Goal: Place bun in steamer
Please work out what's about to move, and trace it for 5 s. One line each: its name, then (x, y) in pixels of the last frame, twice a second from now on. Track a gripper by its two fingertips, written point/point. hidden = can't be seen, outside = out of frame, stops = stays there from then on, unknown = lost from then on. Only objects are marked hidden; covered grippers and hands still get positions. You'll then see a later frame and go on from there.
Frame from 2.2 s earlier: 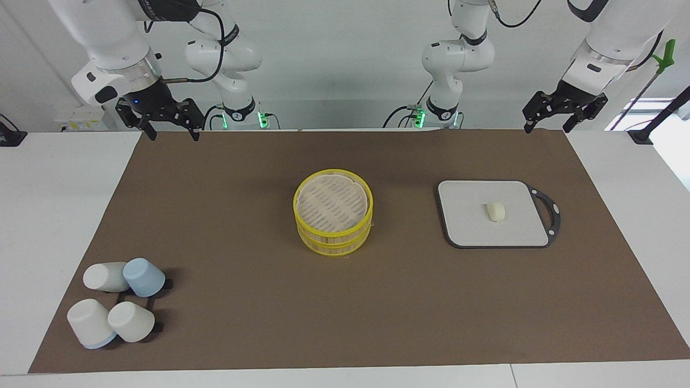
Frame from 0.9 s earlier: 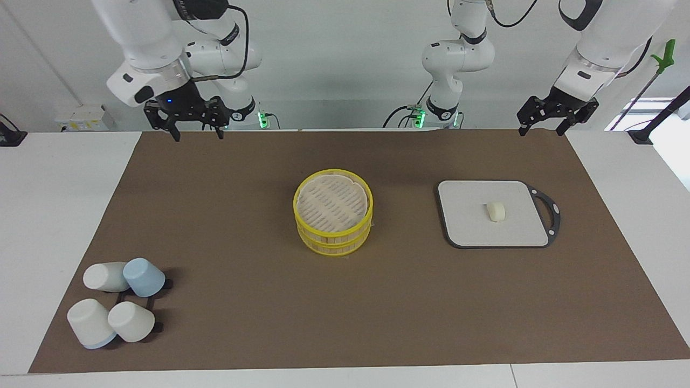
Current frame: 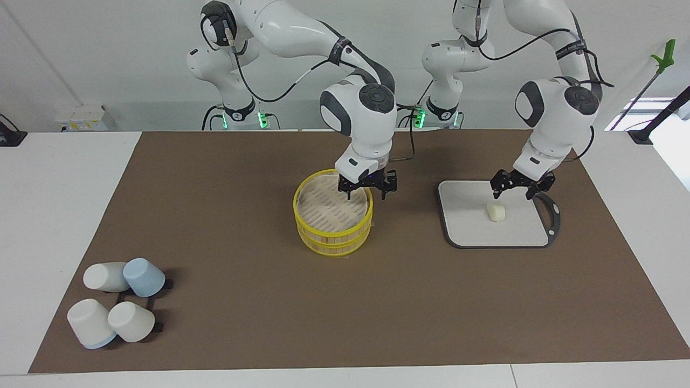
yellow-rimmed steamer lid: (333, 206) (333, 206) (333, 206) (333, 204) (303, 201) (241, 197) (207, 191) (191, 195) (193, 195) (197, 197) (244, 204)
small white bun: (495, 211) (496, 212) (497, 213) (498, 213) (492, 212) (477, 209) (407, 203) (342, 200) (337, 209) stops
robot's left gripper: (497, 196)/(527, 197) (495, 211)/(524, 212) (489, 214)/(517, 214) (486, 216)/(510, 216) (494, 218)/(502, 218) (479, 215)/(487, 214) (382, 203)/(390, 202) (333, 208)/(341, 207) (331, 215)/(340, 213) (331, 211)/(359, 205) (428, 188)/(459, 180)
robot's right gripper: (350, 198)/(381, 198) (350, 199)/(380, 199) (357, 199)/(371, 199) (364, 198)/(371, 198) (365, 197)/(368, 197) (291, 192)/(295, 192) (244, 182)/(247, 182) (236, 184)/(239, 183) (238, 184)/(241, 183) (239, 185)/(242, 185) (300, 190)/(304, 190)

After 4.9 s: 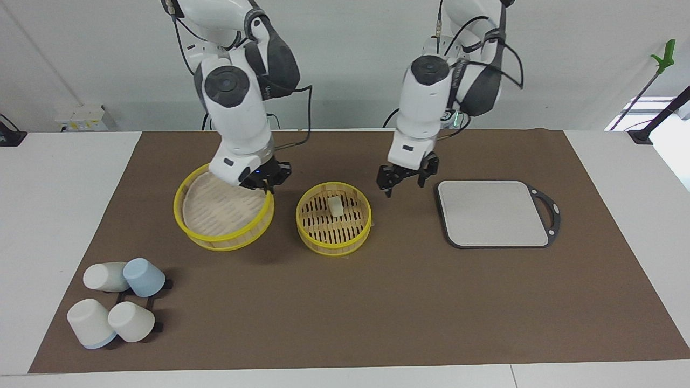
yellow-rimmed steamer lid: (223, 207) (308, 200) (325, 206) (330, 205) stops
robot's left gripper: (408, 192)/(439, 183) (507, 168)/(540, 163) (515, 152)/(549, 149) (512, 151)/(546, 148) (510, 155)/(544, 153) (514, 154)/(548, 152) (514, 158)/(549, 156) (515, 163)/(549, 161) (518, 160)/(553, 158) (521, 159)/(557, 157) (523, 159)/(559, 157)
robot's right gripper: (283, 192)/(286, 191) (358, 193)/(362, 193) (364, 198)/(366, 198) (369, 197)/(372, 197) (369, 200)/(372, 200) (369, 203)/(372, 202) (368, 204)/(374, 204) (355, 203)/(384, 200) (321, 196)/(354, 196) (193, 162)/(229, 168) (175, 136)/(212, 140)

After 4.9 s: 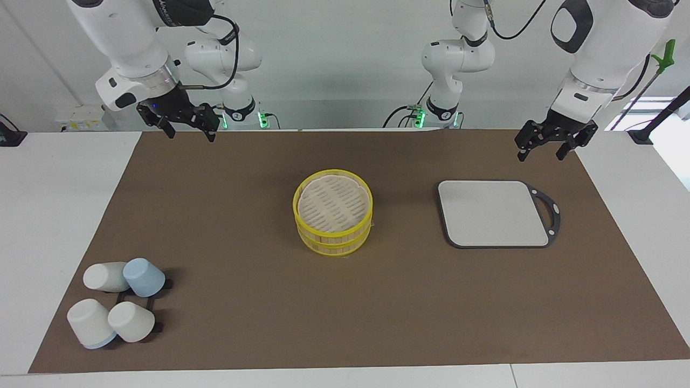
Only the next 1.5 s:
robot's right gripper: (174, 136)/(211, 140) (175, 142)/(212, 145) (172, 145)/(210, 149) (158, 147)/(195, 151)

